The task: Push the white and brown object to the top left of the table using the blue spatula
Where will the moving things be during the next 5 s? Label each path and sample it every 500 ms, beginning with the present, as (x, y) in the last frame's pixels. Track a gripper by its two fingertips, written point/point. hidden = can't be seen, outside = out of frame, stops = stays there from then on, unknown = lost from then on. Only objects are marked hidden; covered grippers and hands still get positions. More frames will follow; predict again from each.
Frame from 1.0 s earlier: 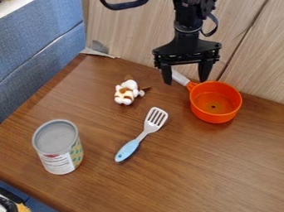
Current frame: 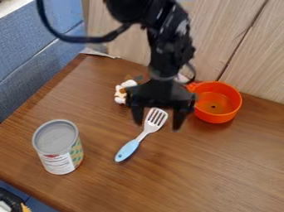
spatula with blue handle: (142, 134) (142, 134) (142, 134) (140, 133) (137, 132) (145, 137) (146, 127) (146, 118) (134, 106) (118, 94) (106, 91)
white and brown plush toy: (128, 92) (128, 92) (128, 92) (128, 92) (128, 92) (128, 92) (128, 92) (126, 91) (114, 86) (101, 80) (93, 73)
black robot gripper: (138, 125)/(176, 131) (127, 136)/(163, 143) (110, 152)/(145, 156) (119, 150)/(144, 152) (129, 144)/(142, 146) (139, 152)/(153, 152) (142, 144)/(156, 141) (143, 134)/(156, 131) (133, 122)/(145, 118) (119, 110)/(130, 106) (108, 107)/(119, 102)

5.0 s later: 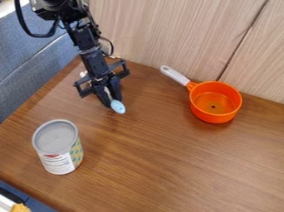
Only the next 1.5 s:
spatula with blue handle: (106, 91) (103, 82) (110, 90) (118, 97)
white and brown plush toy: (93, 73) (90, 65) stops
black robot gripper: (108, 107)/(119, 102) (105, 98)/(116, 93) (112, 105)/(123, 101) (118, 113)/(130, 109)

